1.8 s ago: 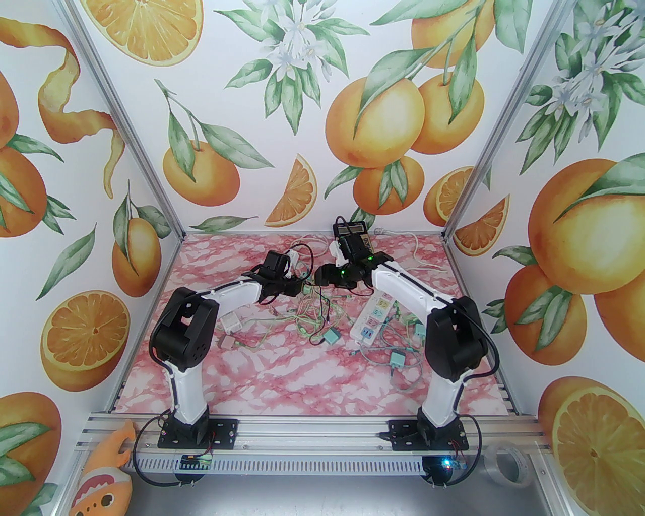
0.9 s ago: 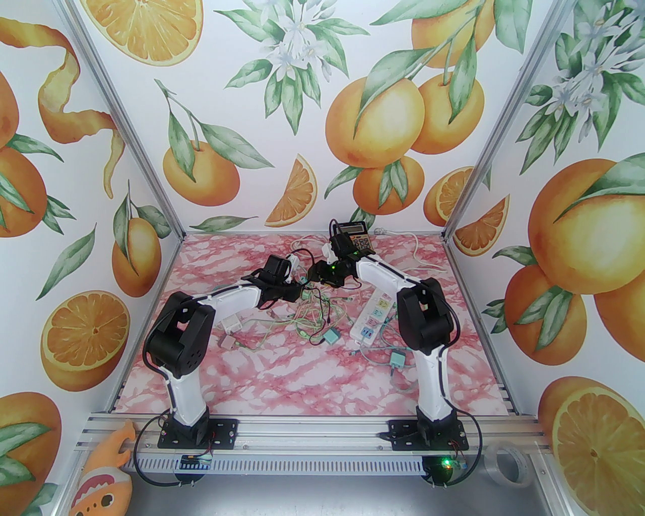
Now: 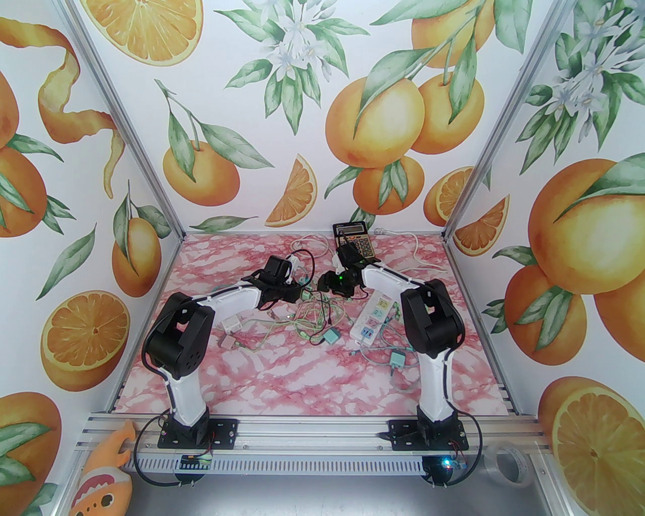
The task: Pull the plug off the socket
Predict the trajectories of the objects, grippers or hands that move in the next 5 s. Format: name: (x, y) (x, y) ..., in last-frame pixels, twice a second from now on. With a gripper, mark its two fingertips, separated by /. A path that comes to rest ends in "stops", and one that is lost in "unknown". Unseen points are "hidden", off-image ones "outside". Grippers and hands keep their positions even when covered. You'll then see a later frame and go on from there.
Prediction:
right gripper: (319, 289)/(319, 280) (315, 288)/(316, 279) (311, 288)/(312, 279) (308, 287)/(309, 278) (309, 288)/(310, 279) (306, 288)/(306, 279) stops

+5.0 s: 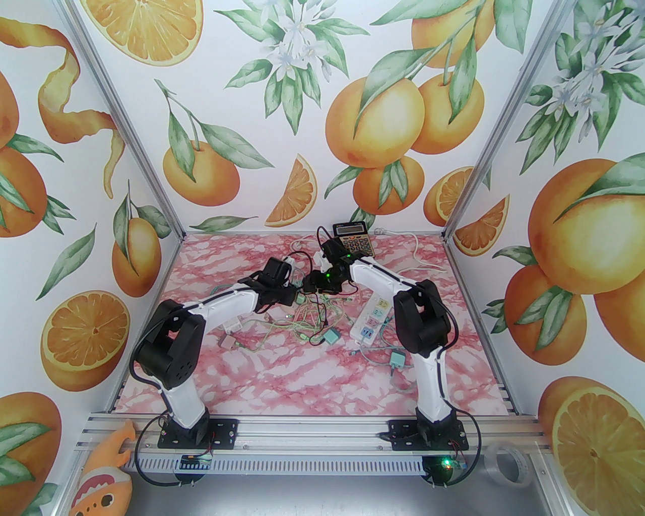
left gripper: (295, 298)/(297, 291) (294, 298)/(296, 291) (294, 298)/(297, 291) (296, 298)/(298, 291) (296, 298)/(298, 291) (296, 299)/(299, 292) (297, 300)/(300, 293) (296, 298)/(298, 291) (297, 299)/(299, 292) (295, 292)/(297, 285) (284, 277)/(286, 270)

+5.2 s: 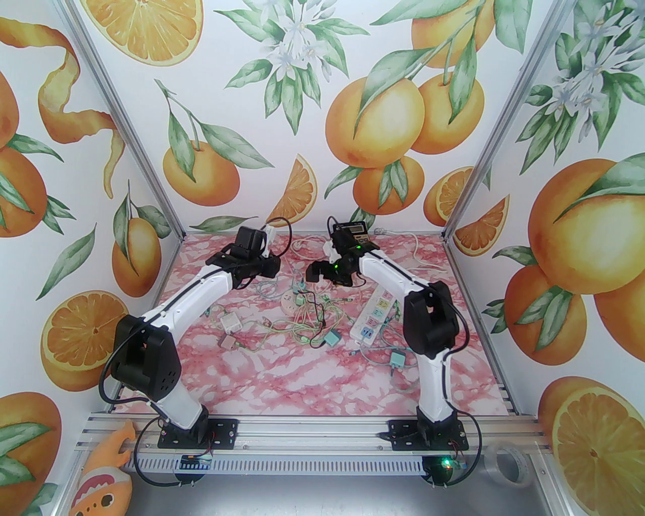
left gripper: (278, 270)/(280, 263) (293, 259)/(296, 252) (297, 281)/(300, 274) (288, 316)/(291, 309) (288, 345)/(291, 338) (284, 304)/(284, 292) (275, 291)/(274, 280) (278, 287)/(277, 276) (280, 287)/(278, 276) (281, 286)/(279, 276) (289, 291)/(287, 282)
right gripper: (307, 280)/(307, 270) (331, 271)/(332, 261) (334, 270)/(335, 260) (321, 270)/(322, 259) (310, 271)/(310, 261) (300, 279)/(300, 269) (289, 291)/(289, 280) (290, 301)/(291, 292) (294, 297)/(295, 287) (299, 296)/(298, 284) (300, 295)/(299, 283)

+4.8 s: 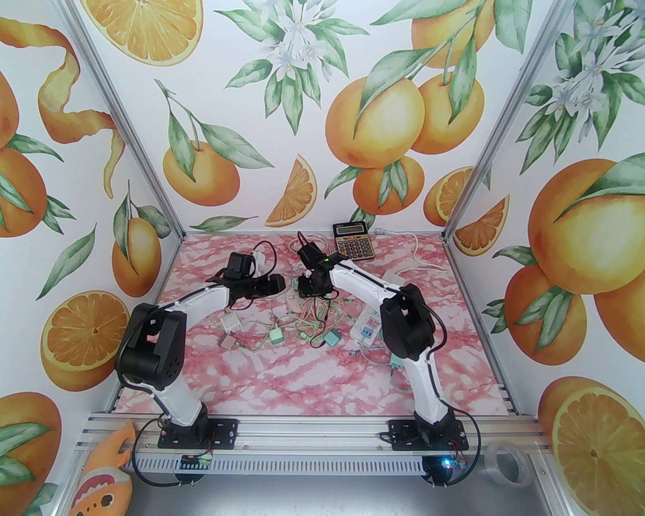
left gripper: (285, 288)/(283, 278) (294, 296)/(292, 287) (296, 297)/(294, 289) (296, 297)/(294, 289) (301, 296)/(299, 287) stops
right gripper: (300, 295)/(299, 283) (300, 294)/(299, 282) (300, 293)/(299, 281) (300, 293)/(299, 281) (307, 289)/(308, 277) (301, 292)/(300, 281) (310, 288)/(311, 276) (301, 291)/(300, 280) (302, 289)/(301, 278) stops

